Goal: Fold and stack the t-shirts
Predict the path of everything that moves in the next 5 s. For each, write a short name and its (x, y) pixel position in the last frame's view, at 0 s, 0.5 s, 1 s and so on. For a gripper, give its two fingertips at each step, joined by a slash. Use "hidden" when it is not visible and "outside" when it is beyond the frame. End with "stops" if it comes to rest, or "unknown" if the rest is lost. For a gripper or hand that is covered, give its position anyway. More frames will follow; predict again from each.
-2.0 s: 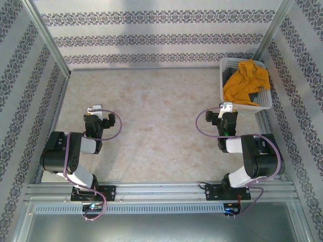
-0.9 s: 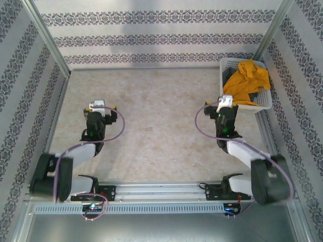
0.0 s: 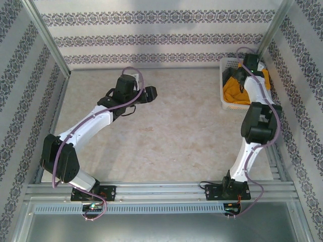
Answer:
orange t-shirt: (245, 83) (245, 83) (245, 83) (244, 83) (243, 83) (242, 78) (211, 72) (163, 89) (157, 112) stops
robot's left gripper: (142, 93)/(154, 92) (147, 96)/(157, 94) (148, 95)/(157, 93) (146, 95)/(155, 93) (146, 95)/(155, 93) (146, 95)/(154, 93) (140, 98)/(148, 96) (111, 102)/(121, 98) (110, 125)/(121, 118) (126, 122)/(132, 112) (134, 111)/(134, 111)
robot's right gripper: (239, 76)/(249, 83) (237, 78)/(243, 84) (226, 83)/(231, 91) (230, 81)/(236, 88) (227, 88)/(230, 94) (233, 86)/(233, 86) (224, 27)/(224, 27) (161, 57)/(161, 57) (194, 106)/(202, 111) (181, 118)/(189, 121) (178, 114)/(186, 119)

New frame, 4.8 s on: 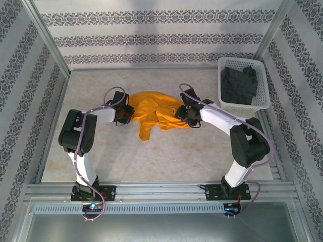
orange t-shirt: (158, 112) (158, 110) (158, 108) (151, 88) (139, 68) (141, 102) (145, 116) (145, 116) (145, 104) (145, 107) (144, 110)
robot's left gripper: (131, 116)/(133, 114) (131, 101)/(131, 101) (129, 98)/(129, 98) (105, 61)/(105, 61) (79, 29)/(79, 29) (89, 97)/(90, 97) (88, 121)/(88, 121) (88, 121)/(88, 121) (85, 106)/(85, 106) (70, 74)/(70, 74) (92, 133)/(92, 133)
robot's right gripper: (179, 117)/(187, 121) (174, 106)/(180, 109) (177, 112)/(178, 112) (191, 58)/(191, 58) (186, 45)/(186, 46) (189, 125)/(194, 127) (173, 114)/(179, 119) (161, 106)/(165, 112) (167, 77)/(167, 77) (183, 68)/(184, 69) (189, 117)/(195, 122)

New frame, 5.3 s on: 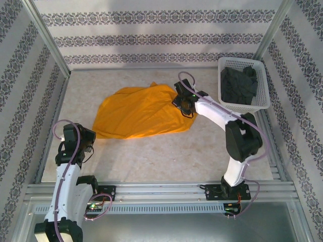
orange t-shirt: (144, 112) (144, 112) (144, 112) (144, 112) (144, 112) (144, 112) (146, 109) (151, 111) (156, 116) (161, 120) (161, 120)
robot's left gripper: (93, 133)/(93, 133) (93, 133)/(93, 133) (93, 133)/(93, 133) (94, 133)/(94, 133) (94, 133)/(94, 133) (94, 133)/(94, 133) (95, 131)/(95, 131) (101, 134)/(101, 134) (107, 150)/(107, 150) (103, 153)/(110, 143) (107, 146)/(113, 139)
robot's right gripper: (178, 103)/(184, 108) (180, 95)/(186, 98) (178, 97)/(184, 100) (180, 97)/(184, 101) (181, 98)/(184, 102) (183, 99)/(183, 99) (194, 78)/(194, 78) (218, 144)/(218, 145) (219, 151)/(219, 152) (229, 143)/(229, 143) (226, 140)/(226, 140)

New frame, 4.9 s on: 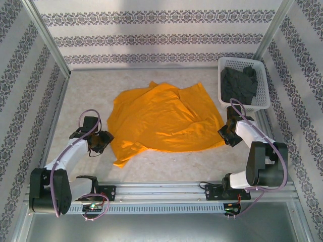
orange t-shirt: (161, 120) (161, 120) (167, 100) (144, 100) (148, 106) (142, 80) (135, 65) (153, 104) (159, 120) (159, 120) (145, 117)
robot's left gripper: (106, 146)/(111, 140) (111, 142)/(112, 142) (95, 93)/(95, 93) (61, 73)/(61, 73) (87, 81)/(87, 81) (70, 42)/(70, 42) (71, 84)/(71, 84) (93, 136)/(97, 127) (102, 124)/(105, 119) (114, 105)/(117, 100) (99, 112)/(101, 107)
robot's right gripper: (226, 140)/(227, 140) (224, 138)/(225, 138) (221, 86)/(222, 86) (242, 69)/(242, 69) (211, 68)/(211, 68) (209, 27)/(209, 27) (216, 81)/(216, 81) (211, 124)/(217, 130) (206, 130)/(211, 136) (201, 124)/(206, 129) (188, 113)/(193, 118)

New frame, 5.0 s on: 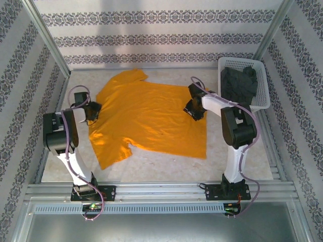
orange t-shirt: (145, 117) (144, 115) (147, 113) (147, 113) (147, 113) (147, 113) (148, 112) (149, 111) (150, 107) (150, 102) (150, 101)
robot's left gripper: (98, 112)/(100, 108) (94, 114)/(96, 107) (88, 120)/(91, 112) (102, 155)/(107, 147) (112, 172)/(117, 166) (113, 169)/(115, 167) (113, 161)/(113, 161) (112, 150)/(112, 150) (115, 111)/(115, 111) (110, 94)/(110, 94) (111, 90)/(111, 90)
robot's right gripper: (187, 113)/(193, 118) (181, 101)/(186, 105) (193, 102)/(201, 108) (204, 129)/(211, 135) (206, 140)/(213, 146) (210, 139)/(216, 146) (211, 141)/(214, 145) (213, 142)/(213, 142) (212, 126)/(212, 127) (212, 116)/(212, 116) (209, 111)/(209, 112)

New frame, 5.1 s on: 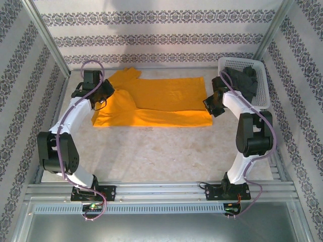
orange t-shirt: (150, 101) (150, 101) (150, 100) (150, 100) (150, 100) (150, 100) (149, 101) (148, 119) (148, 123) (147, 126) (147, 126)
robot's left gripper: (111, 90)/(111, 90) (112, 89)/(112, 89) (111, 87)/(111, 87) (103, 92)/(111, 86) (92, 134)/(98, 125) (96, 126)/(99, 122) (93, 121)/(93, 121) (90, 145)/(90, 145) (88, 135)/(92, 129) (128, 123)/(132, 122) (130, 124)/(134, 124)
robot's right gripper: (209, 111)/(209, 111) (208, 108)/(208, 108) (207, 106)/(207, 106) (205, 99)/(210, 105) (208, 118)/(214, 125) (207, 123)/(212, 127) (206, 123)/(206, 123) (209, 142)/(209, 142) (199, 129)/(205, 133) (172, 118)/(176, 120) (171, 116)/(175, 118)

